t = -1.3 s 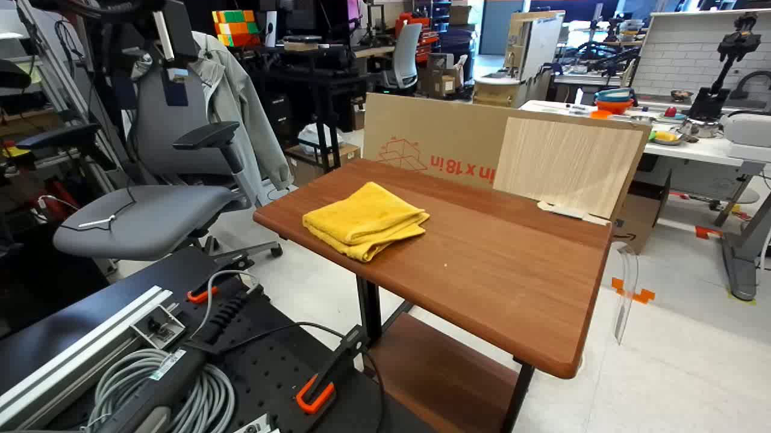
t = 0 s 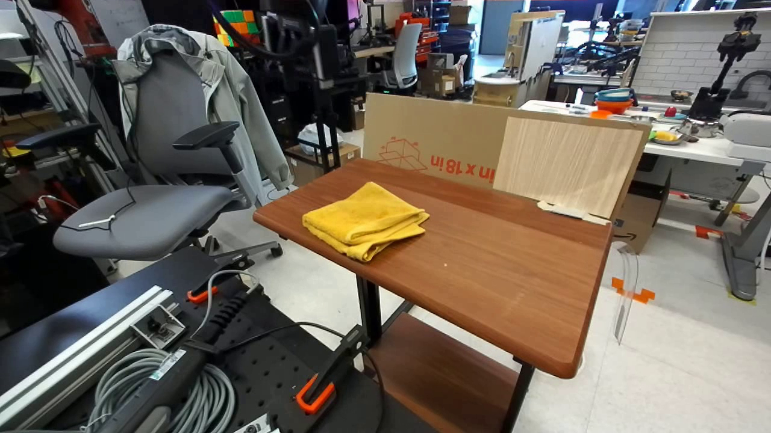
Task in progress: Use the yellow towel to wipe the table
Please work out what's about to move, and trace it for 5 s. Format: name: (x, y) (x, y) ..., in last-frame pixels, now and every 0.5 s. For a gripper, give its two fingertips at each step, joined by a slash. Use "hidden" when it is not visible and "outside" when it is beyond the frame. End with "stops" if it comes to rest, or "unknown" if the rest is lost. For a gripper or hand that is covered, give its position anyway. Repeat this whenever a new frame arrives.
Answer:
yellow towel: (365, 221) (365, 221) (365, 221) (379, 223) (404, 226) (503, 242) (532, 255) (473, 249) (408, 233) (366, 212) (381, 192)
gripper: (324, 104)/(294, 91) (363, 126)/(336, 110) (360, 154)/(338, 139) (362, 240)/(348, 222) (391, 248)/(379, 226) (483, 268)/(477, 237) (508, 281)/(507, 249) (453, 282)/(446, 254) (398, 252)/(384, 235) (357, 233)/(340, 222) (375, 204)/(363, 190)

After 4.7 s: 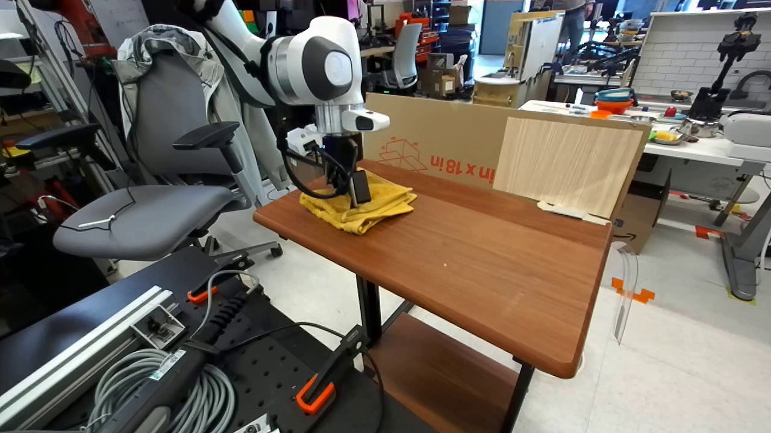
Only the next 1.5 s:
yellow towel: (358, 201) (402, 184) (468, 209) (532, 239)
gripper: (358, 220)/(342, 208) (396, 197)/(388, 181) (456, 229)/(452, 208) (524, 255)/(521, 227)

